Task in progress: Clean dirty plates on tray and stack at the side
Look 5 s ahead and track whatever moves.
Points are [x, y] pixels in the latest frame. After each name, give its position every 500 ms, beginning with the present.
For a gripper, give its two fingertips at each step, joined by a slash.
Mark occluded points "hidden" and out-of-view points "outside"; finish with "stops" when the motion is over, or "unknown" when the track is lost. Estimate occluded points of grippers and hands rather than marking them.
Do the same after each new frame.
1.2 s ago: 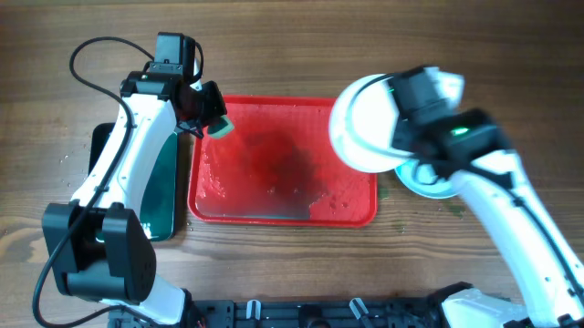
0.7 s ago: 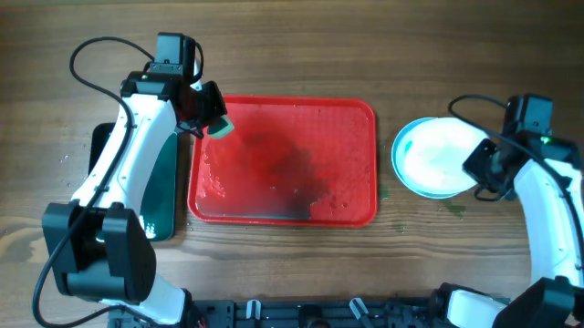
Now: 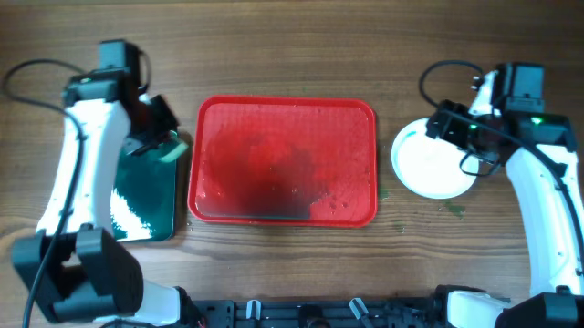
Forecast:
green sponge: [169, 147] [143, 170] [137, 184] [134, 180] [134, 180] [134, 180] [134, 180] [134, 180] [134, 180] hidden [133, 179]
robot's left gripper: [165, 137]/[165, 137] [128, 172]/[128, 172] [102, 171]/[134, 136] [84, 135]/[111, 92] [85, 135]/[112, 92] [85, 135]/[112, 92] [85, 135]/[112, 92] [85, 135]/[112, 92] [105, 111]/[148, 85] [153, 168]/[200, 166] [160, 171]/[209, 177]
robot's right gripper: [427, 124]/[464, 139] [350, 128]/[388, 128] [361, 125]/[408, 120] [435, 116]/[505, 112] [445, 53]/[514, 55] [427, 151]/[481, 146] [403, 171]/[451, 163] stops

